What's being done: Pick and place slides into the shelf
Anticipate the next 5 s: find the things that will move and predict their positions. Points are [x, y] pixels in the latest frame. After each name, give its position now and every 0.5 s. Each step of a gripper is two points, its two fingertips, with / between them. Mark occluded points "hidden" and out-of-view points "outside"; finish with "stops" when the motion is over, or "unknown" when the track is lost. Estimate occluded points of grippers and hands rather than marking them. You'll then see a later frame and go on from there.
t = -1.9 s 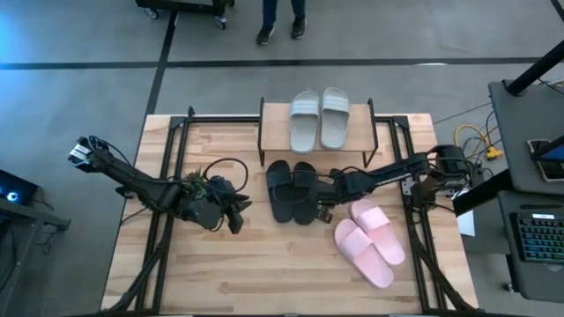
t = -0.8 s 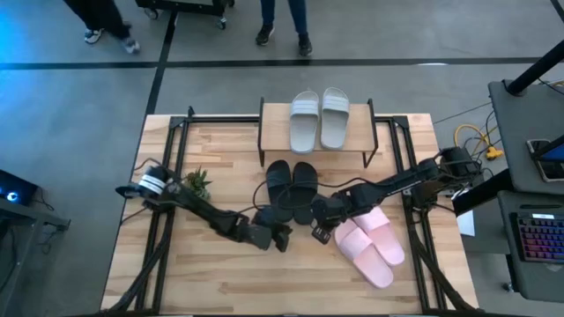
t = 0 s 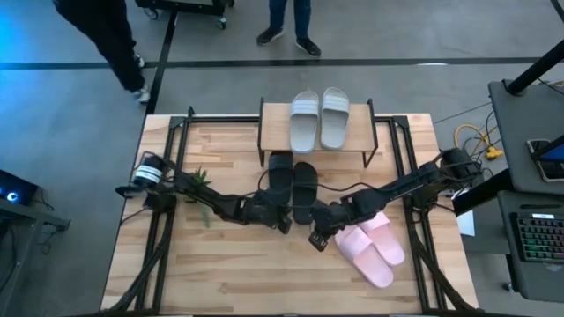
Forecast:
black slide: [280, 176] [280, 175] [280, 175] [280, 175] [280, 175] [279, 157] [279, 154] [279, 150] stops
black slide: [304, 193] [304, 193] [305, 173] [305, 167] [305, 166] [305, 166] [305, 165] [305, 164] [305, 161] [304, 154] [304, 152]
robot's left gripper: [290, 207]/[292, 209] [274, 214]/[276, 217] [272, 213]/[275, 216] [273, 211]/[275, 213] [284, 207]/[286, 209] [283, 184]/[285, 186] [285, 182]/[288, 184] [272, 203]/[274, 206] stops
robot's right gripper: [313, 234]/[313, 234] [305, 231]/[305, 231] [304, 202]/[305, 202] [304, 207]/[304, 207] [311, 201]/[311, 201] [313, 199]/[313, 199] [315, 201]/[315, 201] [307, 206]/[307, 206] [306, 190]/[306, 190] [303, 180]/[303, 180] [322, 199]/[322, 199]

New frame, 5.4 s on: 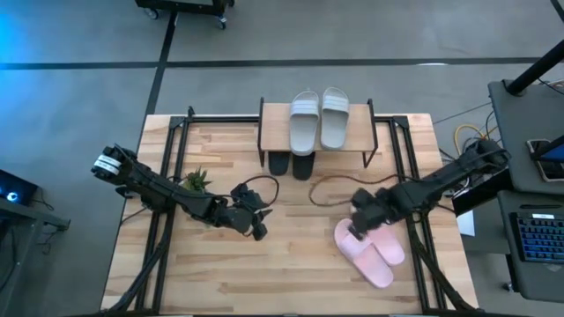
pink slide: [377, 232] [377, 232] [370, 217] [362, 201] [355, 186] stops
pink slide: [363, 253] [363, 253] [354, 246] [344, 239] [334, 232] [333, 232] [333, 232] [333, 232] [333, 232] [334, 231] [337, 228]
robot's right gripper: [358, 218]/[359, 217] [377, 231]/[379, 221] [371, 220]/[372, 211] [359, 197]/[360, 197] [362, 171]/[362, 171] [357, 176]/[359, 173] [361, 185]/[366, 177] [349, 232]/[349, 221] [334, 214]/[337, 206] [329, 194]/[329, 194] [334, 186]/[334, 185]

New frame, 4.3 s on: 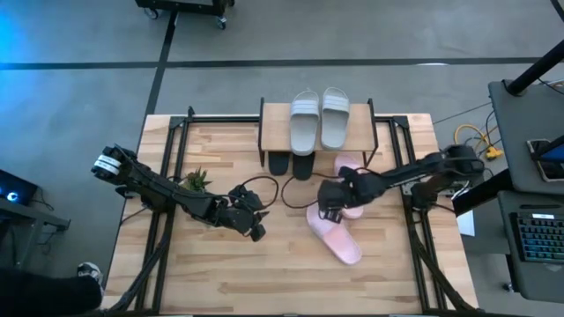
pink slide: [333, 232] [336, 229] [338, 228] [336, 232] [336, 232] [335, 232] [331, 221] [328, 207] [329, 183] stops
robot's right gripper: [332, 196]/[332, 195] [331, 190]/[331, 190] [342, 181]/[343, 181] [338, 186]/[338, 185] [344, 226]/[343, 216] [336, 229]/[334, 216] [331, 223]/[331, 222] [333, 191]/[333, 191] [336, 169]/[336, 168] [336, 176]/[339, 172] [341, 180]/[345, 172]

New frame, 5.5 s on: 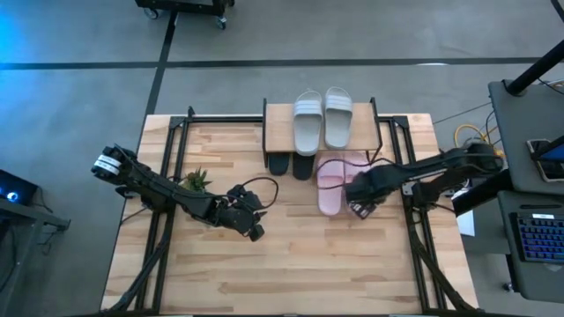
pink slide: [357, 183] [357, 183] [357, 183] [357, 181] [356, 180] [356, 178] [355, 166] [354, 153] stops
pink slide: [330, 183] [330, 183] [330, 183] [330, 183] [330, 183] [330, 182] [329, 167] [328, 152] stops
robot's left gripper: [266, 209]/[267, 212] [271, 209]/[273, 211] [276, 199]/[278, 202] [274, 200]/[276, 203] [274, 200]/[276, 203] [273, 201]/[275, 203] [273, 202]/[275, 205] [273, 202]/[274, 205] [277, 204]/[278, 207] [280, 195]/[281, 198] [266, 173]/[267, 176]
robot's right gripper: [369, 202]/[375, 196] [374, 205]/[380, 202] [363, 216]/[367, 214] [358, 208]/[361, 207] [360, 182]/[363, 182] [339, 217]/[341, 216] [327, 209]/[330, 208] [326, 177]/[329, 176] [309, 210]/[311, 208] [287, 194]/[288, 191] [285, 172]/[287, 169]

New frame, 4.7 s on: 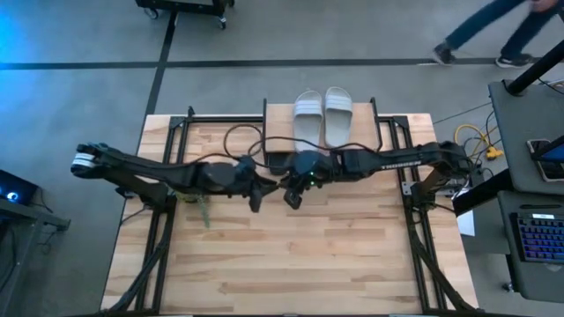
robot's left gripper: [275, 182]/[276, 184] [259, 167]/[260, 170] [253, 173]/[253, 176] [222, 164]/[221, 167] [208, 167]/[206, 170] [207, 178]/[205, 181] [213, 188]/[211, 191] [218, 194]/[217, 198] stops
robot's right gripper: [280, 186]/[281, 183] [288, 168]/[289, 165] [295, 165]/[296, 161] [353, 160]/[355, 158] [378, 155]/[378, 153] [376, 174]/[375, 171] [375, 181]/[374, 178] [369, 177]/[368, 174] [363, 185]/[363, 182] stops

